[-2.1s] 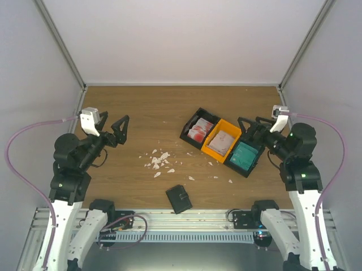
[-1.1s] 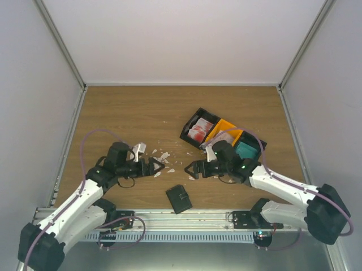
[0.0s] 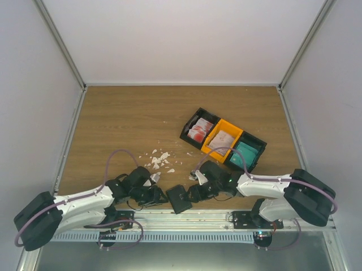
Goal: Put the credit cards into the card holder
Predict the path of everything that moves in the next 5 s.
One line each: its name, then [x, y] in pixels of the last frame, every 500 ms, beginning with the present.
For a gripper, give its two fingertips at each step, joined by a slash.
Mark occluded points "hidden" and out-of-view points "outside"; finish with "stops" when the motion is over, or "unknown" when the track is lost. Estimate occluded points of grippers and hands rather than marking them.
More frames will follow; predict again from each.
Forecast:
black card holder: [179, 199] [178, 198] [179, 192] [189, 168] [180, 173] [175, 175] [175, 175] [175, 175] [175, 175] [176, 170] [175, 164]
robot's left gripper: [162, 202]/[168, 200] [169, 199]/[172, 198] [166, 195]/[170, 194] [159, 160]/[168, 157] [148, 158]/[160, 153] [150, 166]/[164, 161] [160, 179]/[168, 175] [163, 176]/[167, 174] [166, 176]/[167, 175] [166, 175]/[167, 175] [163, 158]/[171, 156]
robot's right gripper: [184, 199]/[192, 198] [180, 199]/[185, 198] [179, 192]/[180, 192] [187, 163]/[189, 163] [176, 173]/[182, 170] [172, 167]/[182, 165] [181, 172]/[190, 171] [180, 174]/[187, 173] [176, 176]/[182, 175] [176, 173]/[178, 174] [176, 159]/[177, 159]

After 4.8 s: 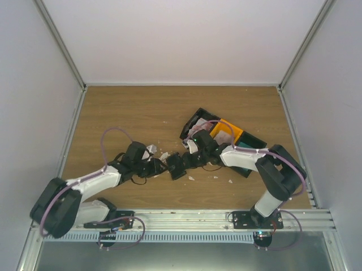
black card holder: [176, 166] [174, 159] [174, 155] [175, 156] [176, 157] [175, 157] [175, 157] [175, 163] [175, 166] stops
robot's left gripper: [162, 170]/[168, 168] [166, 158]/[172, 158] [167, 161]/[174, 161] [165, 157]/[170, 157] [155, 156]/[163, 155] [161, 155]/[172, 155] [165, 162]/[168, 162] [165, 165]/[166, 165] [170, 165]/[171, 165] [173, 163]/[174, 163] [163, 160]/[164, 160]
robot's right gripper: [177, 166]/[178, 165] [174, 154]/[175, 154] [174, 156]/[175, 156] [175, 155]/[175, 155] [177, 158]/[178, 158] [176, 157]/[177, 157] [176, 157]/[177, 157] [176, 163]/[180, 163] [179, 166]/[190, 166] [181, 164]/[190, 164] [179, 168]/[187, 168]

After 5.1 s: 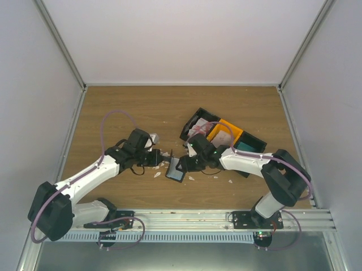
black card holder: [176, 168] [166, 165] stops
robot's left gripper: [161, 159]/[162, 159] [145, 161]/[149, 160] [147, 157]/[153, 156] [160, 166]/[164, 166] [154, 171]/[157, 171] [153, 172]/[156, 171] [151, 170]/[153, 169] [158, 170]/[161, 169] [160, 172]/[166, 171] stops
robot's right gripper: [176, 168]/[184, 168] [162, 165]/[168, 164] [159, 164]/[163, 164] [167, 160]/[176, 161] [166, 164]/[177, 165] [158, 163]/[169, 165] [153, 157]/[163, 160] [156, 156]/[166, 159] [164, 156]/[176, 160] [162, 158]/[177, 163] [154, 157]/[167, 163]

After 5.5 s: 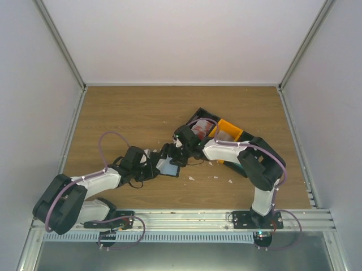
robot's left gripper: [156, 172]/[159, 172] [154, 172]/[158, 171] [143, 169]/[150, 166] [144, 168]/[149, 166] [150, 166]/[154, 165] [143, 164]/[149, 163] [144, 165]/[147, 164] [148, 171]/[152, 170] [146, 158]/[155, 156] [150, 154]/[160, 153] [151, 155]/[160, 154]
robot's right gripper: [158, 157]/[170, 163] [154, 156]/[166, 161] [144, 152]/[154, 157] [146, 149]/[158, 153] [150, 146]/[162, 148] [164, 150]/[177, 149] [180, 152]/[192, 151] [200, 139]/[213, 138] [208, 141]/[220, 137] [206, 150]/[217, 144] [205, 154]/[215, 149]

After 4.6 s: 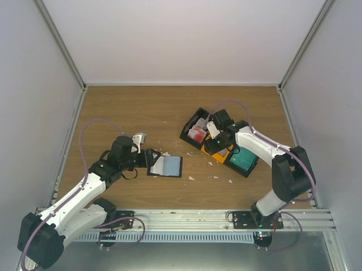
robot's right gripper: [206, 150]/[217, 145] [205, 154]/[214, 149] [206, 153]/[213, 149] [207, 153]/[212, 151] [209, 151]/[212, 150] [211, 150]/[212, 149] [210, 149]/[216, 147] [208, 153]/[213, 152] [209, 151]/[211, 151] [209, 152]/[215, 151] [207, 153]/[216, 151]

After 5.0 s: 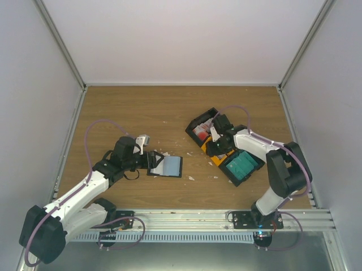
pale pink patterned card: [223, 147] [222, 147] [219, 148] [219, 145] [213, 143] [208, 141] [206, 141] [205, 139] [203, 138] [202, 139] [200, 139]
robot's left gripper: [153, 157]/[163, 157] [153, 157]/[163, 157] [159, 158]/[170, 157] [183, 149]/[194, 149] [196, 144]/[204, 144] [201, 144]/[204, 143] [205, 142]/[205, 142] [203, 140]/[203, 140] [200, 139]/[201, 139] [199, 140]/[199, 140] [198, 141]/[198, 141]
robot's right gripper: [207, 153]/[216, 151] [210, 151]/[211, 151] [214, 148]/[215, 148] [221, 144]/[221, 144] [211, 139]/[211, 139] [208, 138]/[208, 138] [208, 138]/[208, 138] [209, 138]/[210, 137] [210, 137]/[211, 136] [209, 138]/[210, 137] [208, 139]/[209, 138]

